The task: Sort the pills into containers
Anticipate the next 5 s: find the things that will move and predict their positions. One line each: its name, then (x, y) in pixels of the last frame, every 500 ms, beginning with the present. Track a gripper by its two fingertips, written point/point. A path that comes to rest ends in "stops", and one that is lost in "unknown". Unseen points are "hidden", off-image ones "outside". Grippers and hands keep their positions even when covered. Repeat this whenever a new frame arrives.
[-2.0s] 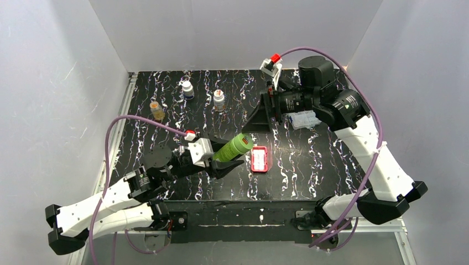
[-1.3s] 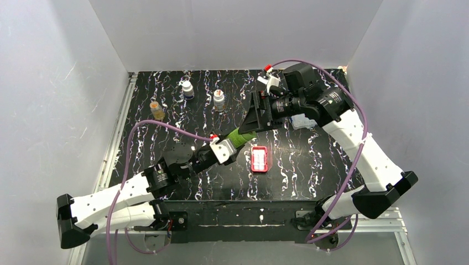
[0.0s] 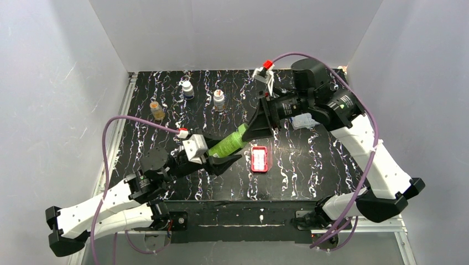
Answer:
green pill bottle: (226, 146) (231, 152) (231, 150) (230, 146) (232, 145) (234, 141) (236, 140) (238, 140) (239, 137) stops
green bottle cap: (243, 132) (258, 127) (275, 130) (284, 136) stops
robot's left gripper: (238, 142)/(243, 155) (239, 149)/(242, 163) (238, 144)/(242, 157) (238, 143)/(243, 155) (239, 143)/(243, 155) (241, 141)/(246, 152) (243, 138)/(248, 149) (245, 139)/(250, 149) (248, 137)/(252, 148) (247, 136)/(252, 149) (238, 132)/(246, 151)
robot's right gripper: (242, 137)/(244, 130) (245, 120)/(250, 113) (270, 121)/(281, 123) (280, 133)/(291, 137) (277, 136)/(295, 143) (275, 116)/(292, 124) (257, 118)/(267, 121) (242, 131)/(252, 134) (242, 135)/(248, 137) (242, 134)/(248, 136) (245, 130)/(252, 132)

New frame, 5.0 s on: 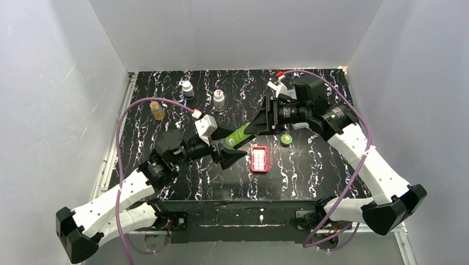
green pill bottle: (240, 136) (243, 135) (245, 136) (245, 137) (244, 137) (242, 142) (243, 149) (244, 151) (246, 155) (252, 159) (257, 161)
robot's left gripper: (239, 132)/(247, 152) (243, 135)/(247, 146) (245, 137)/(249, 148) (246, 139)/(250, 150) (246, 138)/(249, 148) (239, 142)/(244, 151) (240, 150)/(245, 158) (240, 153)/(246, 162) (242, 157)/(247, 165) (246, 161)/(251, 170) (252, 164)/(255, 172)
robot's right gripper: (245, 130)/(251, 133) (246, 131)/(252, 133) (247, 133)/(254, 135) (247, 133)/(254, 135) (246, 133)/(257, 136) (261, 132)/(276, 136) (271, 148)/(280, 149) (271, 151)/(275, 151) (271, 143)/(273, 143) (274, 135)/(281, 135) (281, 141)/(287, 143)

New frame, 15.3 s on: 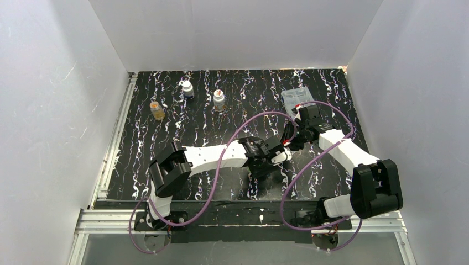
green pill bottle: (260, 165) (260, 165) (256, 163) (250, 158) (235, 137) (222, 119) (221, 116) (223, 115) (228, 119) (236, 126) (242, 136)
green bottle cap: hidden hidden hidden hidden hidden (286, 139) (286, 139) (286, 139) (287, 134) (288, 127) (281, 122)
robot's left gripper: (255, 163)/(258, 172) (254, 163)/(257, 173) (250, 161)/(254, 170) (246, 161)/(251, 169) (244, 139)/(250, 147) (230, 122)/(234, 135) (228, 118)/(231, 131) (228, 117)/(231, 129) (230, 118)/(233, 130) (236, 125)/(238, 136) (246, 140)/(245, 152)
robot's right gripper: (277, 147)/(281, 148) (277, 147)/(281, 148) (277, 147)/(281, 148) (277, 146)/(281, 147) (281, 130)/(292, 135) (287, 127)/(302, 133) (282, 134)/(298, 139) (279, 138)/(294, 142) (281, 140)/(292, 142) (283, 133)/(295, 136) (278, 115)/(287, 116)

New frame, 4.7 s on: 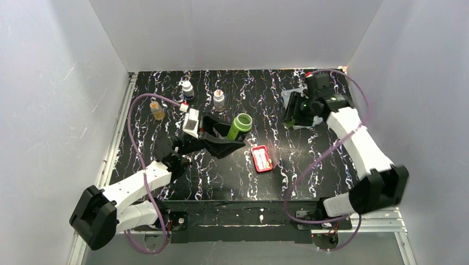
green pill bottle: (240, 129) (243, 142) (245, 151) (247, 158) (248, 160) (250, 158) (251, 159) (251, 159) (250, 157) (248, 154) (248, 152)
green bottle cap: (289, 123) (275, 121) (266, 138) (261, 149) (260, 152) (261, 150) (261, 152) (261, 151) (261, 148) (259, 147) (258, 146)
robot's left gripper: (243, 132)/(244, 145) (247, 147)/(245, 158) (247, 159)/(244, 168) (249, 165)/(246, 174) (251, 168)/(247, 177) (252, 163)/(249, 172) (253, 166)/(250, 176) (252, 163)/(251, 173) (252, 158)/(252, 169) (250, 156)/(252, 168) (249, 149)/(253, 160)
robot's right gripper: (281, 119)/(293, 123) (271, 125)/(278, 124) (264, 147)/(268, 142) (261, 153)/(264, 148) (260, 158)/(264, 152) (260, 156)/(264, 149) (259, 159)/(263, 153) (259, 158)/(264, 152) (256, 155)/(262, 150) (254, 153)/(261, 149) (252, 146)/(261, 146)

